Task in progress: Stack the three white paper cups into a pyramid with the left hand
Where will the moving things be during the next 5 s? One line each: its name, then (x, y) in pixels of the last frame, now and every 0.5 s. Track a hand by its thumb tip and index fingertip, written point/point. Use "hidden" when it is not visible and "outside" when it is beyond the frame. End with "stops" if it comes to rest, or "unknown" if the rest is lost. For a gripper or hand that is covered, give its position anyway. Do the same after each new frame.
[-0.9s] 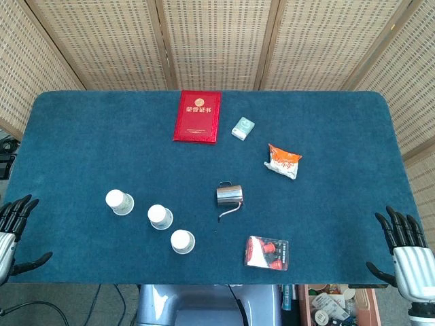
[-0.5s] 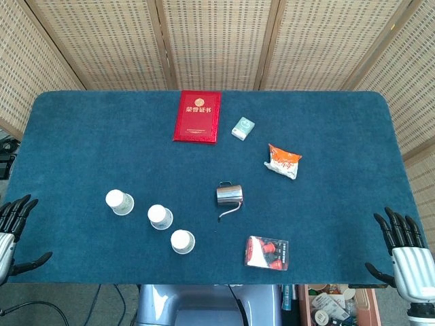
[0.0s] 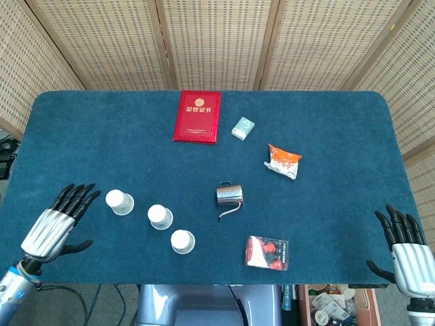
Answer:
white paper cup: (160, 217) (160, 217) (161, 216) (162, 216) (158, 218) (154, 235) (155, 239) (157, 240) stops
left robot hand: (92, 241)/(100, 192) (129, 229)/(146, 190) (148, 224)/(163, 195) (153, 223)/(164, 200) (148, 226)/(159, 203) (144, 242)/(156, 219) (145, 246)/(158, 223) (147, 251)/(169, 215) (119, 226)/(133, 182) (100, 218)/(110, 175) (114, 215)/(123, 180)

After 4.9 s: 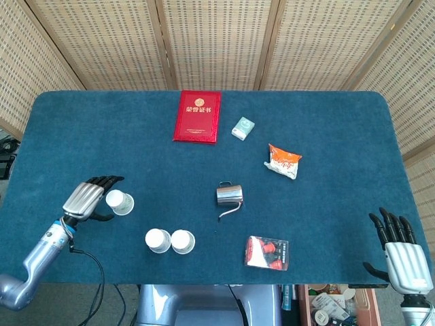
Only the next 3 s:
white paper cup: (120, 202) (120, 203) (127, 198) (150, 219) (165, 234) (167, 237) (168, 238)
left robot hand: (113, 216)/(124, 178) (117, 213)/(123, 188) (124, 208)/(127, 186) (145, 230)/(153, 208) (159, 246)/(170, 224) (162, 247)/(174, 226) (163, 250)/(182, 222)

